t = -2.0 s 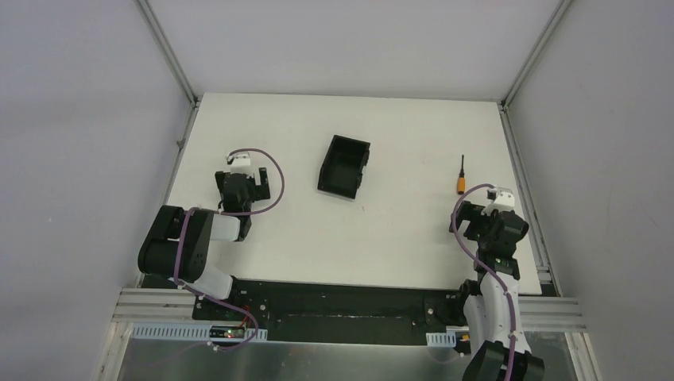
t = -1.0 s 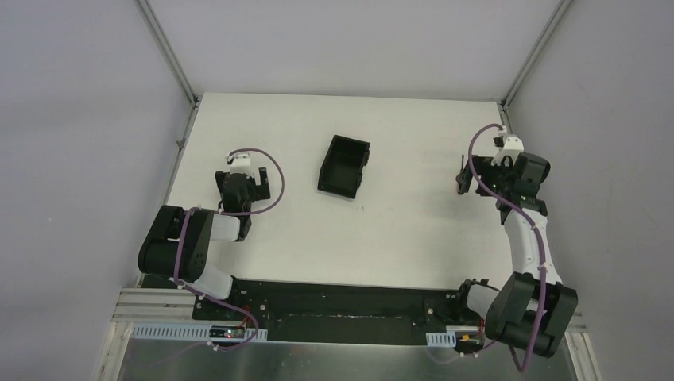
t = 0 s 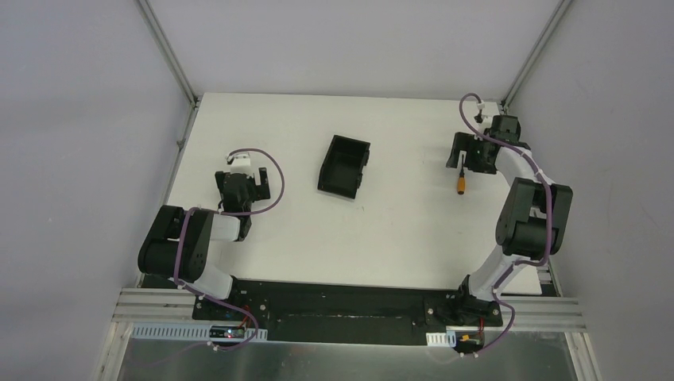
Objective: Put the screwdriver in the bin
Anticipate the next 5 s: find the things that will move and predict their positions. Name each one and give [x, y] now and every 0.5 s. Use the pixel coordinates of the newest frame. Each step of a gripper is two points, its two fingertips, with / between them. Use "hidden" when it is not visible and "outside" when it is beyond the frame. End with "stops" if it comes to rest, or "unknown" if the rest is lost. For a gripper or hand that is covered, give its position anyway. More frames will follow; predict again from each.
orange-handled screwdriver: [461, 177] [461, 177] [461, 177] [462, 178] [462, 157] [433, 139] [397, 142] [375, 141] [370, 136] [356, 142] [343, 148]
right gripper: [449, 166]/[469, 169] [449, 179]/[473, 183] [457, 180]/[469, 182] [459, 180]/[467, 181] [458, 160]/[466, 162] [428, 143]/[436, 146] [392, 145]/[401, 147] [371, 144]/[380, 146] [366, 140]/[374, 142] [351, 145]/[360, 147] [338, 151]/[347, 153]

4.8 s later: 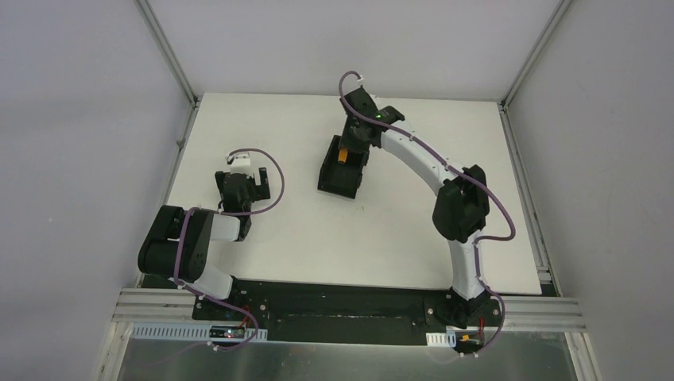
orange-handled screwdriver: [344, 144] [341, 151] [338, 158] [338, 162] [339, 167] [341, 170] stops
right gripper: [340, 147]/[349, 149] [336, 154]/[345, 157] [333, 160]/[341, 164] [332, 164]/[340, 168] [333, 168]/[340, 173] [334, 171]/[341, 177] [336, 173]/[342, 178] [336, 173]/[344, 179] [332, 169]/[346, 178] [329, 164]/[346, 174] [329, 150]/[349, 158]

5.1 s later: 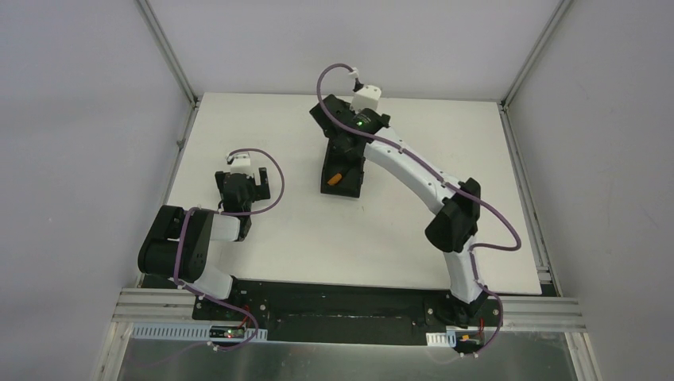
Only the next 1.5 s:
right gripper: [331, 146]/[351, 154] [397, 142]/[415, 155] [423, 157]/[442, 163] [430, 162]/[449, 166]

